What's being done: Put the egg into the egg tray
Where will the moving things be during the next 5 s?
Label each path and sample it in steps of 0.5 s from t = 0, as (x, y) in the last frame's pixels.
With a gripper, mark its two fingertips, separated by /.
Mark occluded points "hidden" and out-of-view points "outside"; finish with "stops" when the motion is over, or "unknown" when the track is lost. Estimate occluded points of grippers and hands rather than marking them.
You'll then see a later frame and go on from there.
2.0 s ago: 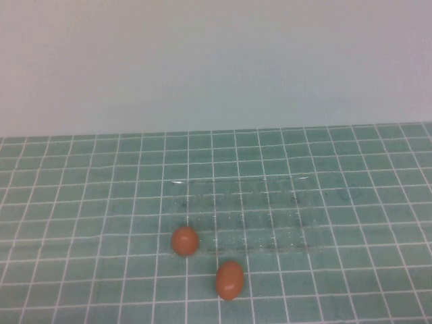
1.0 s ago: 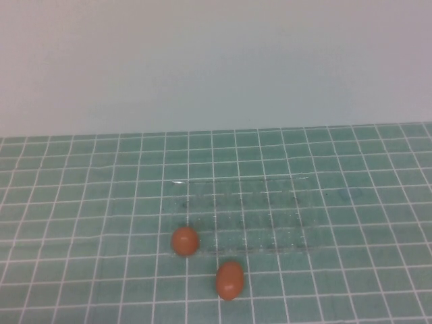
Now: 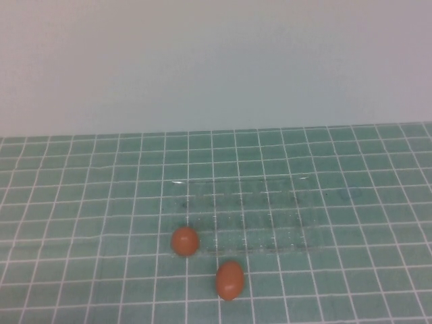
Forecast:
robot's right gripper: outside outside outside outside (331, 201)/(331, 201) (243, 238)/(243, 238) (231, 262)/(254, 257) (214, 271)/(244, 266) (212, 284)/(242, 280) (210, 286)/(239, 282) (216, 282)/(243, 276)

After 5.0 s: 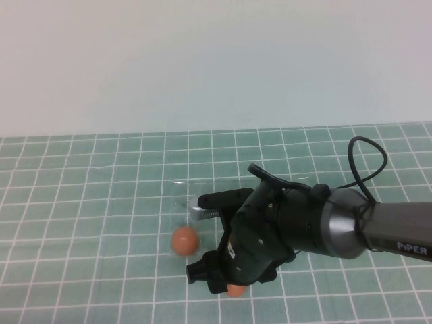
brown egg: (236, 278) (238, 279) (199, 234) (160, 188) (171, 182) (193, 162) (219, 209) (215, 218) (216, 223) (214, 231) (215, 237)
robot's right gripper: (216, 282)/(244, 277) (220, 283)/(245, 275) (180, 248)/(206, 234) (149, 200)/(175, 187) (163, 196)/(184, 177) (186, 173)/(207, 153) (207, 217)/(227, 199) (202, 227)/(223, 212) (204, 232)/(225, 220) (204, 233)/(226, 221) (199, 233)/(227, 218)

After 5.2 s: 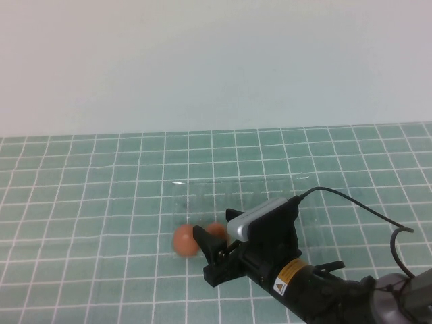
robot's right gripper: (198, 231)/(227, 216) (213, 211)/(219, 205) (269, 137)/(269, 137) (311, 91)/(312, 91) outside outside outside outside outside outside outside

